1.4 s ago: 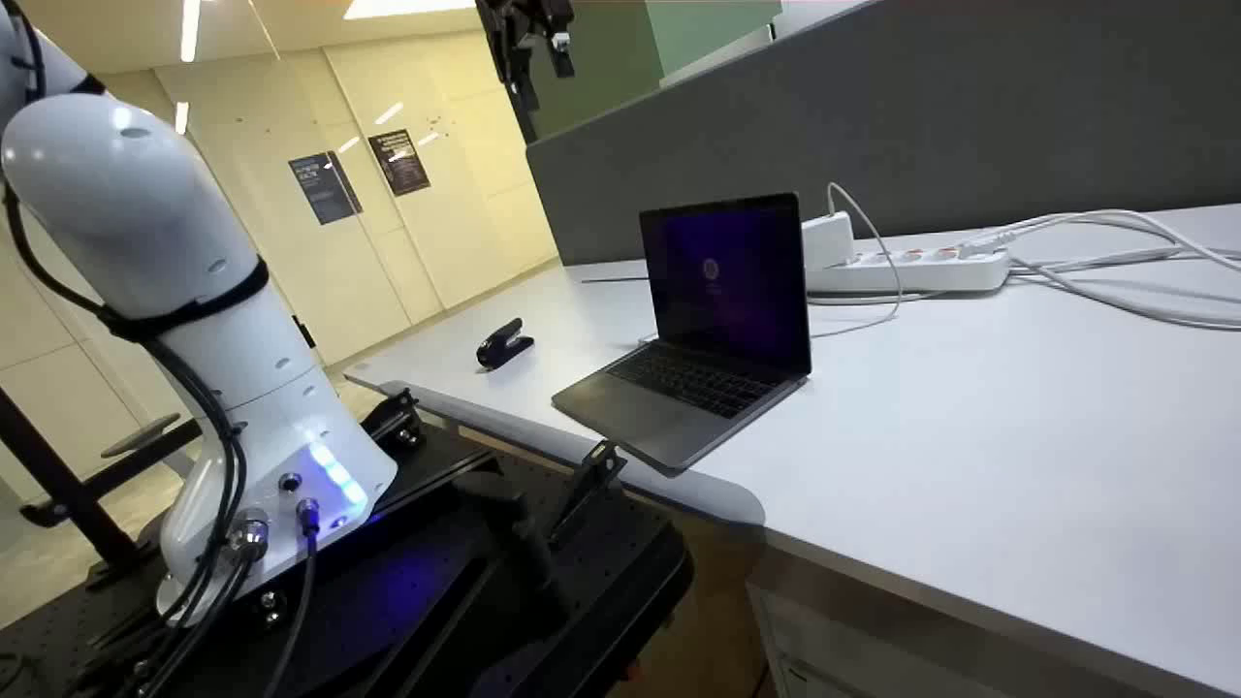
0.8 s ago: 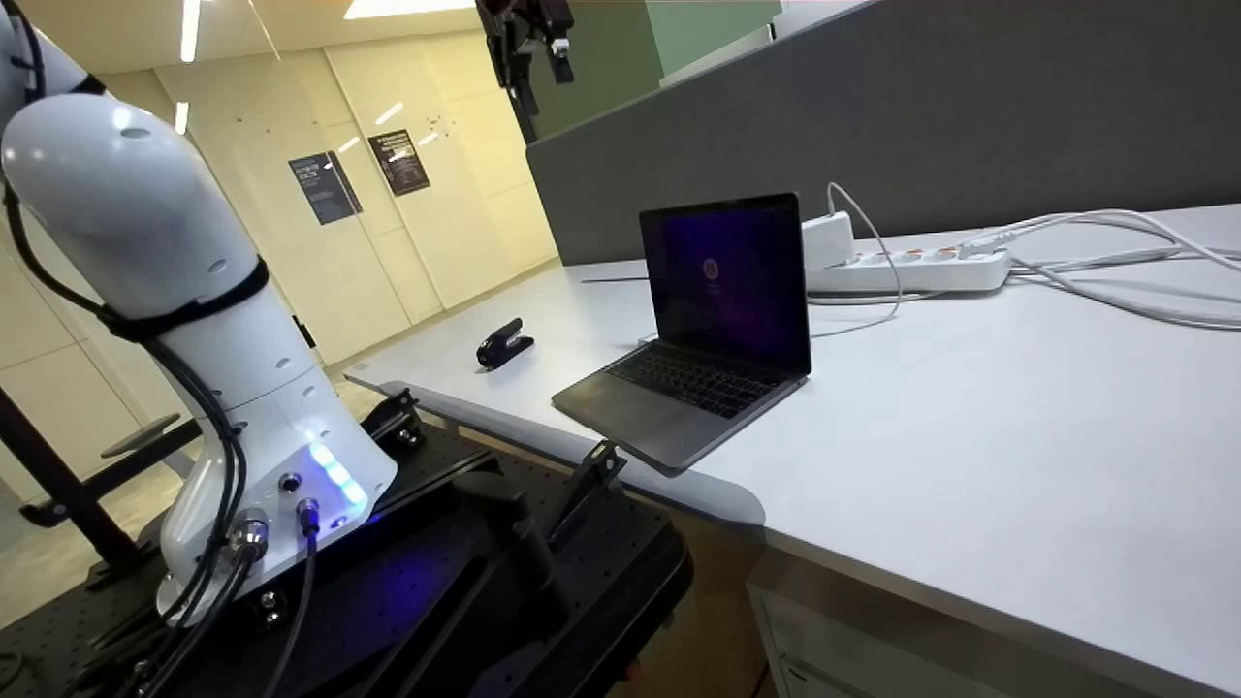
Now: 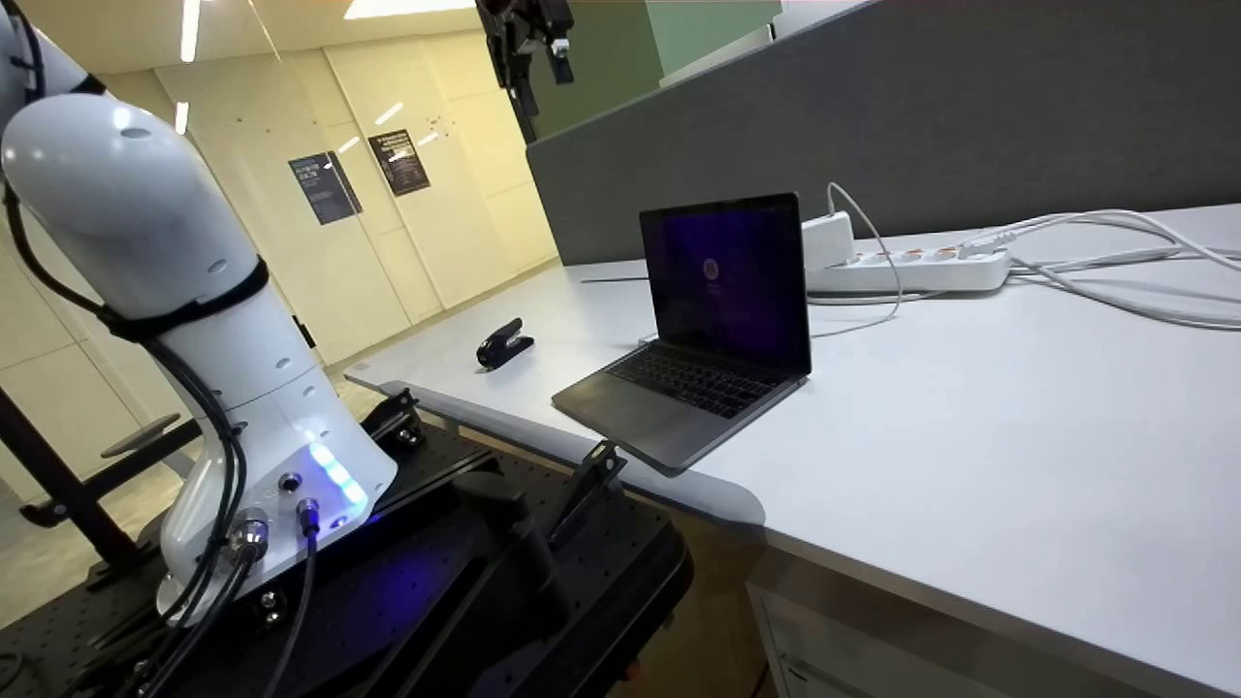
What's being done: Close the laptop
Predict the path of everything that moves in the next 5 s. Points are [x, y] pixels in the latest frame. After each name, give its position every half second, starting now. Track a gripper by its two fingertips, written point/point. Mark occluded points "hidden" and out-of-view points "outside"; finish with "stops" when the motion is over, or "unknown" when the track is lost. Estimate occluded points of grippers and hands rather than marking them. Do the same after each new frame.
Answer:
grey laptop: [704, 339] [704, 339] [704, 339] [704, 339] [704, 339] [704, 339] [704, 339] [702, 339] [696, 343] [690, 353] [685, 366]
black robot gripper: [531, 112]/[566, 81] [589, 107]/[626, 76] [607, 109]/[648, 80] [652, 134]/[697, 112] [689, 161]/[739, 144] [704, 187]/[758, 172] [698, 205]/[753, 193] [684, 216]/[738, 207] [653, 225]/[704, 220] [627, 246]/[674, 244] [612, 273]/[655, 272]

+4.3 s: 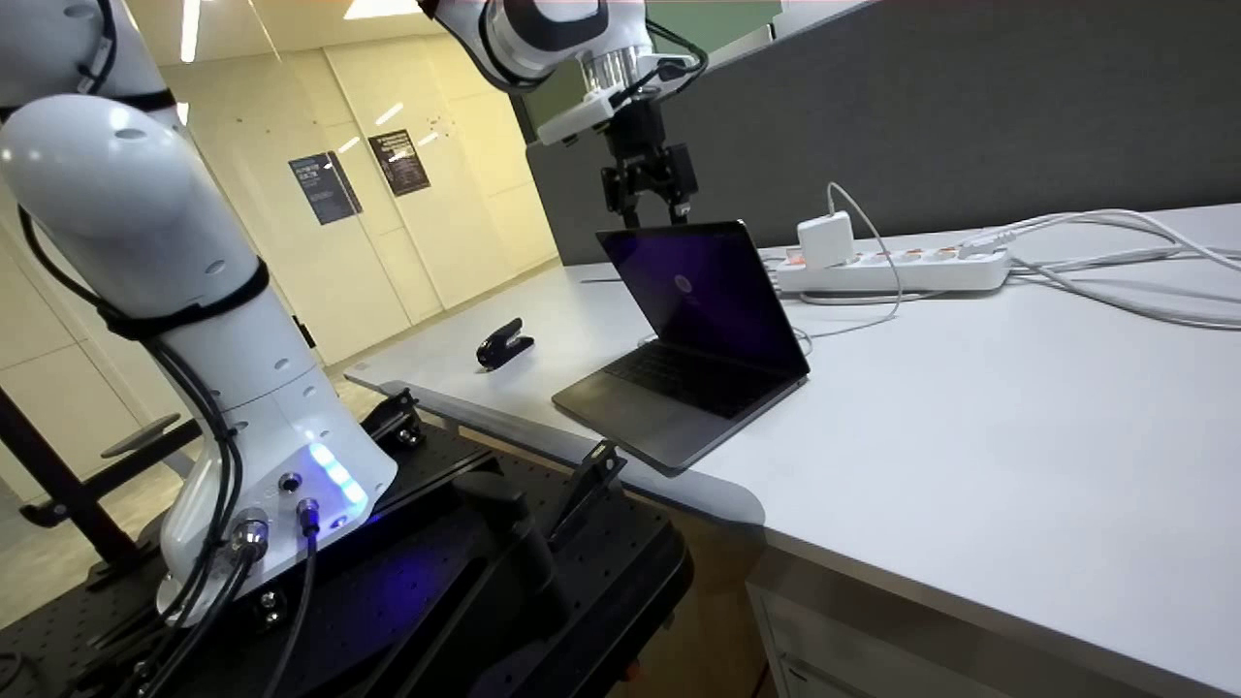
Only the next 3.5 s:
grey laptop: [692, 347] [687, 360] [682, 373] [679, 383] [678, 389] [677, 394] stops
black robot gripper: [634, 233]/[683, 231] [619, 260]/[664, 259] [603, 288]/[645, 287] [597, 311]/[636, 311] [598, 336]/[636, 337] [588, 367]/[625, 369] [585, 369]/[620, 378] [582, 370]/[615, 387]

